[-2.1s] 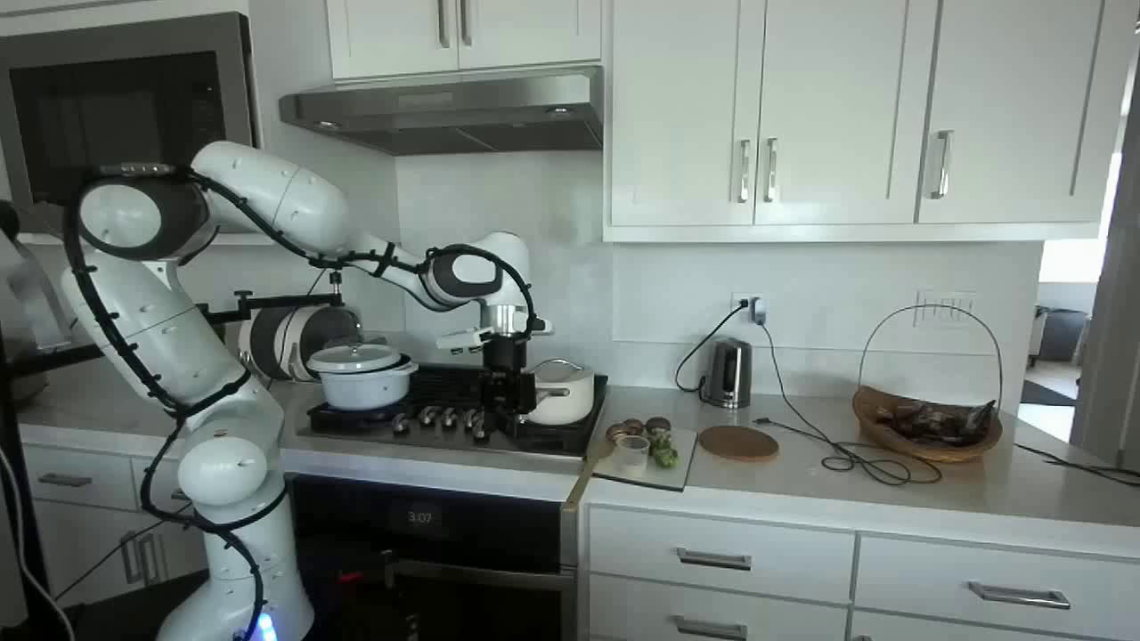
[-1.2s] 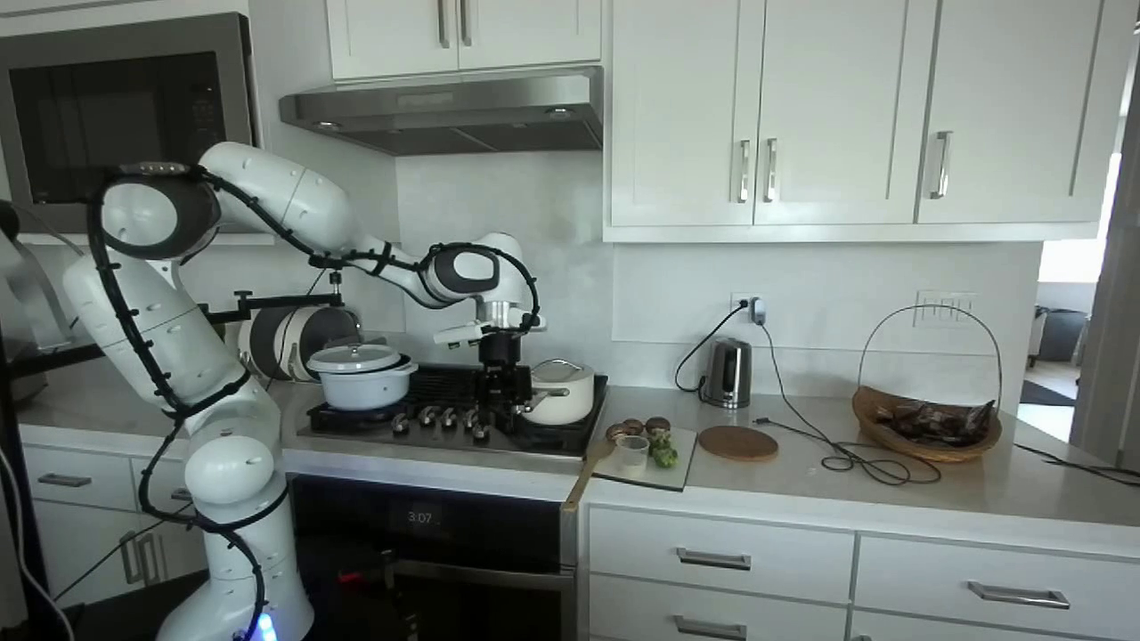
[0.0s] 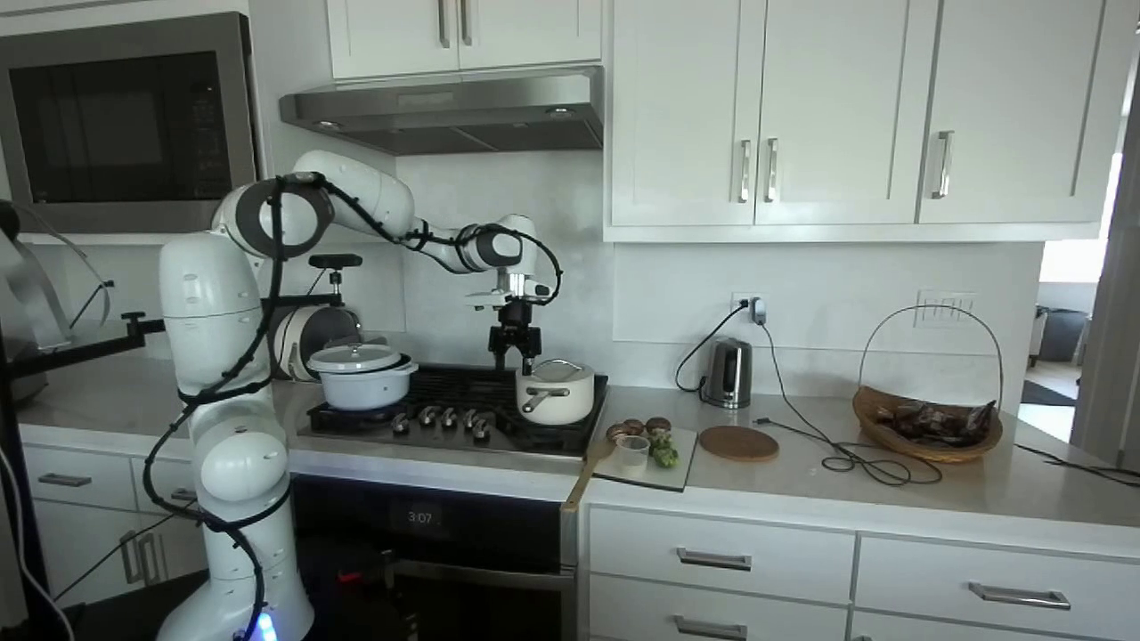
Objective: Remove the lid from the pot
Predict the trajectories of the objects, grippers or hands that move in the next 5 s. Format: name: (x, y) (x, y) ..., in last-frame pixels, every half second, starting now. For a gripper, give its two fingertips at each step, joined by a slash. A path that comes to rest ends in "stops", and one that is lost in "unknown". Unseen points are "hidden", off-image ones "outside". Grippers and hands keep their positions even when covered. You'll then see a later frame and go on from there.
gripper: (527, 375)/(501, 372) (535, 361)/(512, 356) (536, 347)/(519, 343) (537, 349)/(521, 344) (539, 352)/(532, 346) (544, 359)/(539, 352) (552, 365)/(547, 358) (556, 368)/(554, 364) (558, 368)/(557, 366) (558, 367)/(557, 365) (553, 352)/(551, 350)

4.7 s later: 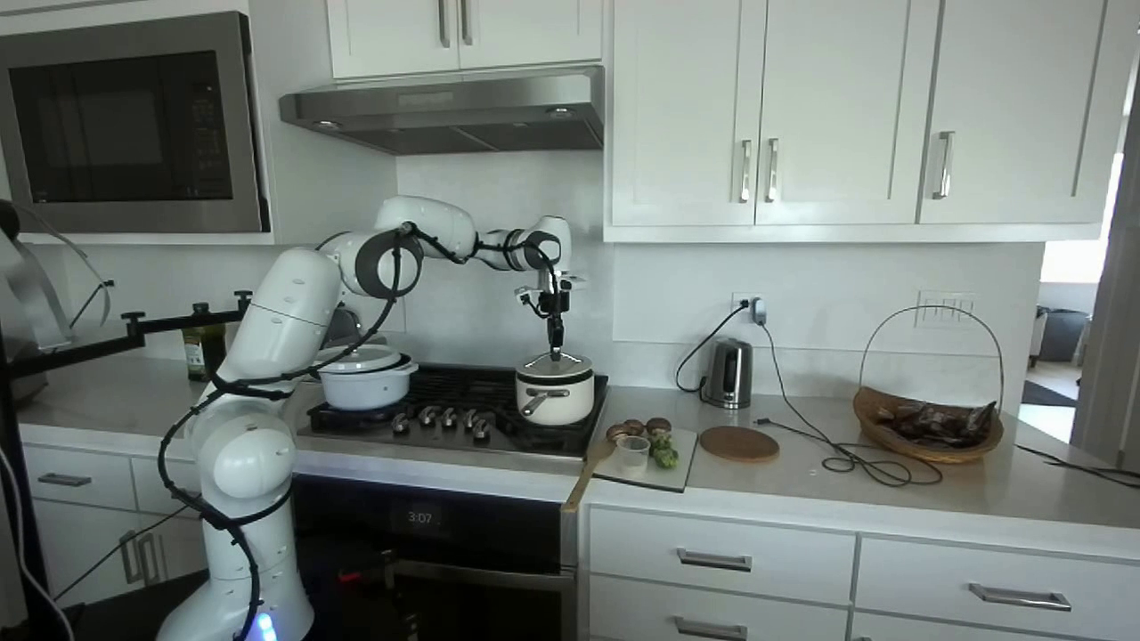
cream pot lid: (554, 363) (548, 349) (533, 344) (515, 342) (507, 348) (503, 356) (501, 364) (501, 366) (504, 373) (506, 380) (508, 384)
gripper: (556, 361)/(555, 359) (549, 347)/(548, 345) (535, 341)/(533, 340) (516, 340)/(514, 338) (510, 345)/(507, 343) (507, 353)/(503, 352) (505, 359)/(502, 358) (507, 361)/(504, 359) (511, 368)/(508, 366) (513, 376)/(509, 374) (514, 382)/(510, 380)

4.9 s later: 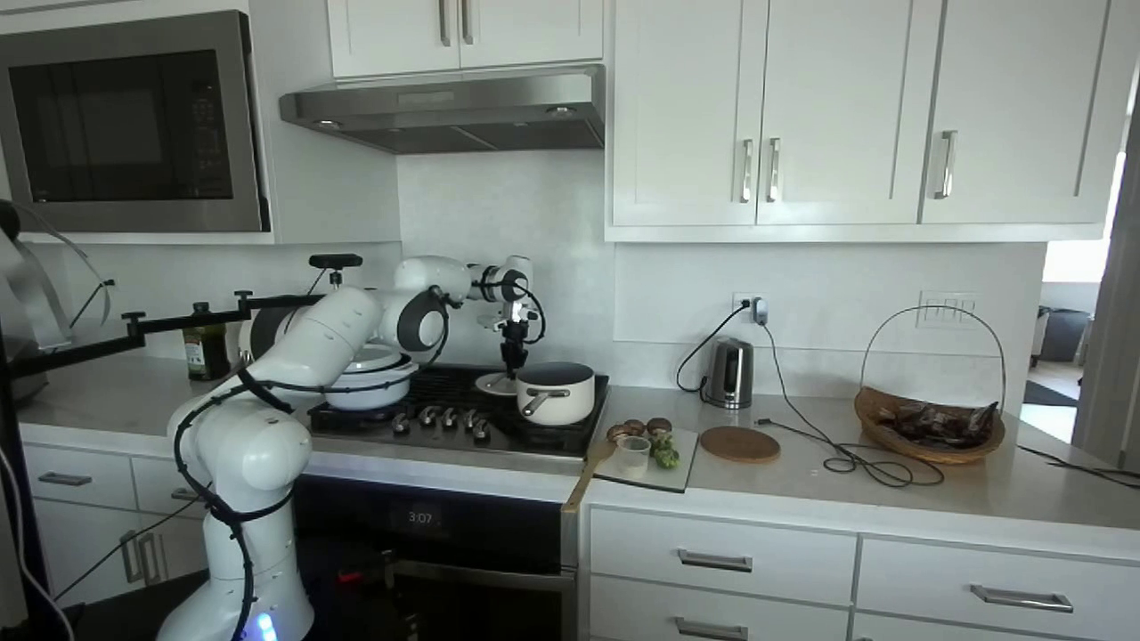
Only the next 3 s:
gripper: (514, 380)/(510, 378) (514, 384)/(510, 382) (514, 385)/(510, 383) (516, 386)/(510, 383) (522, 374)/(510, 368) (522, 353)/(509, 346) (517, 333)/(504, 326)

